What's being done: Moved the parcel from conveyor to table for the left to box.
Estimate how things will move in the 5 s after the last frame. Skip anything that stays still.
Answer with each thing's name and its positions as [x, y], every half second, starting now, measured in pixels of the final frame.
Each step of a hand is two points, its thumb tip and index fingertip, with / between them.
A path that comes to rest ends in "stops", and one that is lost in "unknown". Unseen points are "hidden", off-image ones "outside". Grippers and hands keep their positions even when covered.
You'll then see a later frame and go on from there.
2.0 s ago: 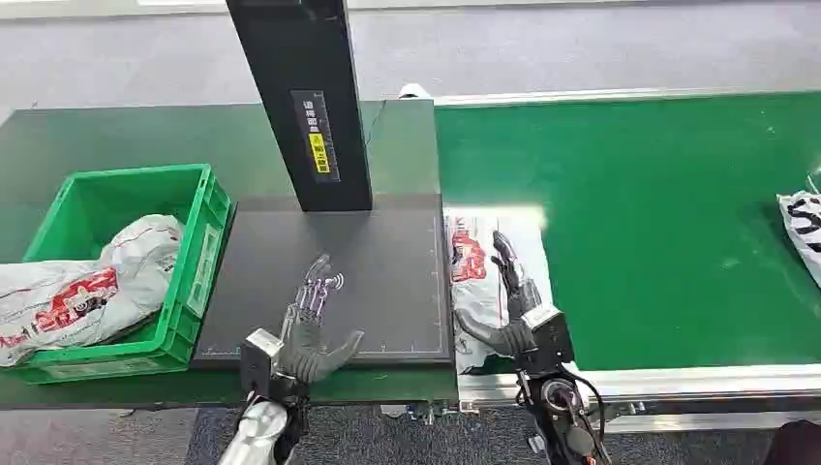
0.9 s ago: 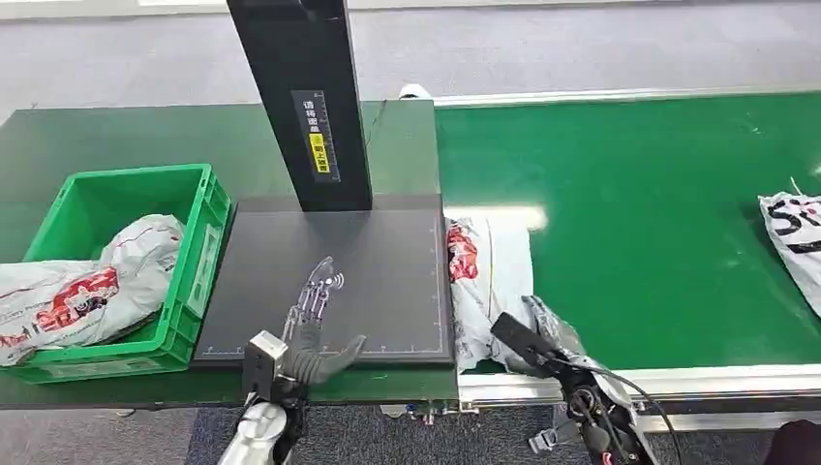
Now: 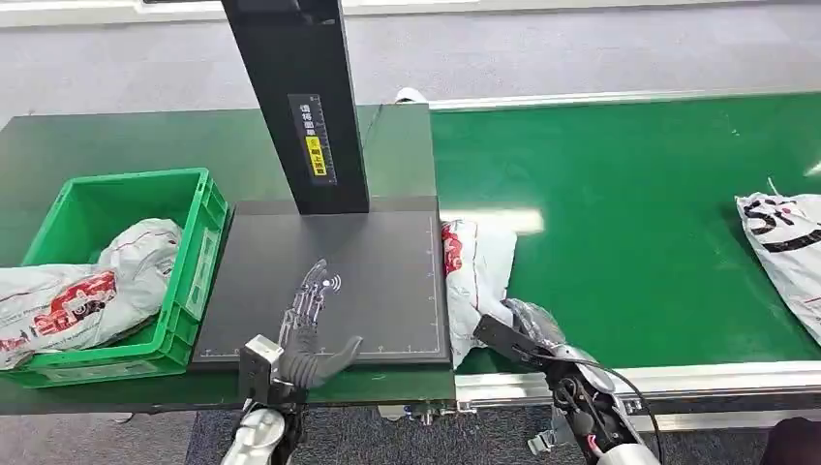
crumpled white parcel bag with red print: [477, 289] [482, 290] [542, 275] [602, 260] [602, 256] [513, 269] [425, 283] [399, 297] [374, 312] [367, 314] [388, 295]
flat white parcel bag with SF logo: [788, 253] [786, 258] [782, 263] [778, 267] [774, 271] [770, 273] [766, 275] [762, 276] [758, 277] [753, 278] [748, 280]
left robot hand: [359, 338]/[323, 261] [353, 340]/[316, 263] [351, 339]/[314, 262] [350, 337]/[312, 260] [340, 328]/[295, 253] [316, 307]/[258, 237] [293, 286]/[221, 221] [311, 287]/[244, 218] [330, 287]/[268, 215] [335, 291]/[275, 218] [320, 301]/[256, 230]
right robot hand: [484, 326]/[504, 302] [490, 326]/[514, 304] [562, 304]/[587, 295] [634, 282]/[659, 286] [635, 273]/[658, 274] [531, 286]/[545, 261] [426, 298]/[432, 247] [394, 324]/[394, 281] [363, 349]/[356, 316] [355, 357]/[349, 322] [381, 338]/[389, 284]

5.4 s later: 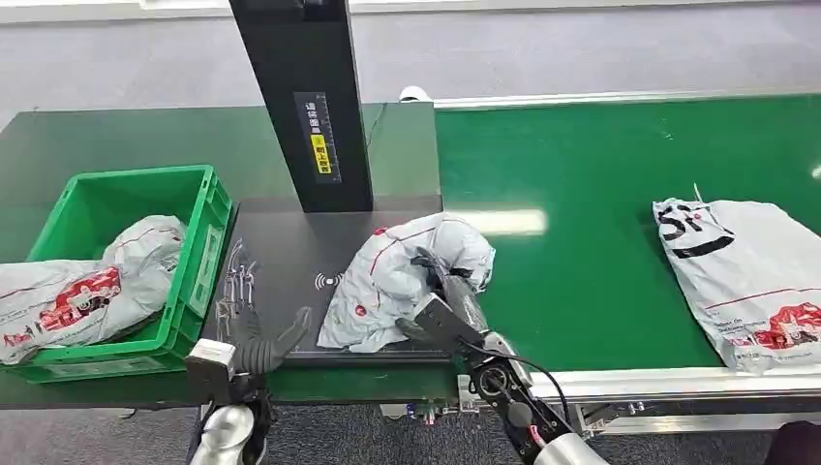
crumpled white parcel bag with red print: [404, 280] [397, 286] [390, 292] [388, 292] [387, 290] [386, 289] [386, 289] [386, 289] [386, 289] [384, 292] [369, 298]
flat white parcel bag with SF logo: [744, 281] [737, 282] [730, 282] [724, 283] [718, 285] [712, 285] [705, 285] [698, 285] [690, 285] [684, 286] [676, 286]
left robot hand: [308, 308]/[241, 240] [308, 309]/[244, 239] [309, 309]/[246, 238] [305, 313]/[241, 241] [301, 316]/[235, 245] [306, 321]/[243, 249] [327, 328]/[273, 251] [348, 334]/[303, 253] [363, 303]/[349, 239] [349, 306]/[331, 276] [331, 321]/[314, 294]
right robot hand: [403, 322]/[421, 254] [393, 357]/[393, 281] [384, 391]/[366, 307] [381, 386]/[364, 298] [380, 371]/[369, 281] [394, 352]/[398, 261] [430, 325]/[464, 234] [466, 298]/[530, 208] [471, 298]/[526, 211] [475, 297]/[527, 215] [491, 301]/[549, 222]

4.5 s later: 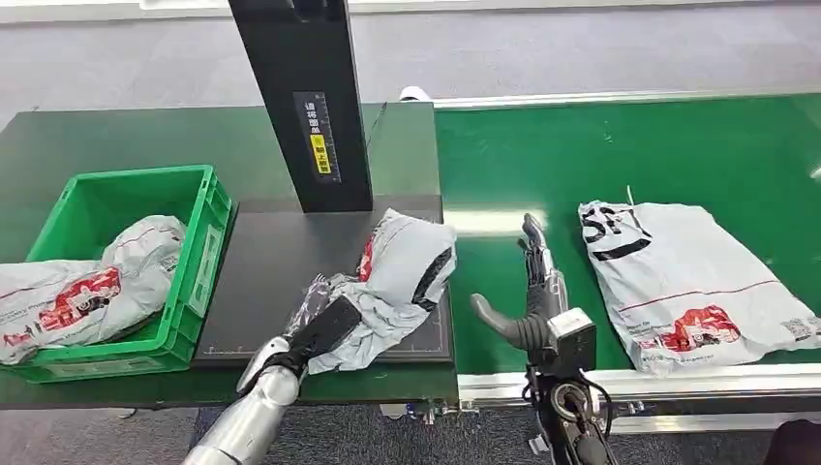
crumpled white parcel bag with red print: [384, 292] [369, 298] [318, 250] [258, 212] [174, 193] [151, 203] [139, 200] [133, 226] [129, 242] stops
flat white parcel bag with SF logo: [684, 286] [676, 286] [671, 286] [663, 286] [655, 286] [647, 286] [639, 286] [629, 286] [620, 286] [611, 286] [602, 286]
left robot hand: [349, 306]/[331, 276] [331, 321]/[314, 294] [286, 300]/[264, 261] [226, 277]/[210, 226] [155, 235]/[130, 193] [131, 224]/[100, 190] [113, 224]/[77, 188] [129, 230]/[79, 176] [152, 240]/[96, 171] [187, 255]/[138, 179] [221, 271]/[180, 186]
right robot hand: [475, 297]/[527, 215] [491, 301]/[549, 222] [498, 304]/[557, 227] [496, 304]/[553, 226] [493, 314]/[547, 233] [480, 324]/[523, 248] [437, 383]/[450, 301] [447, 372]/[465, 282] [455, 361]/[478, 266] [461, 352]/[486, 254] [467, 342]/[495, 243]

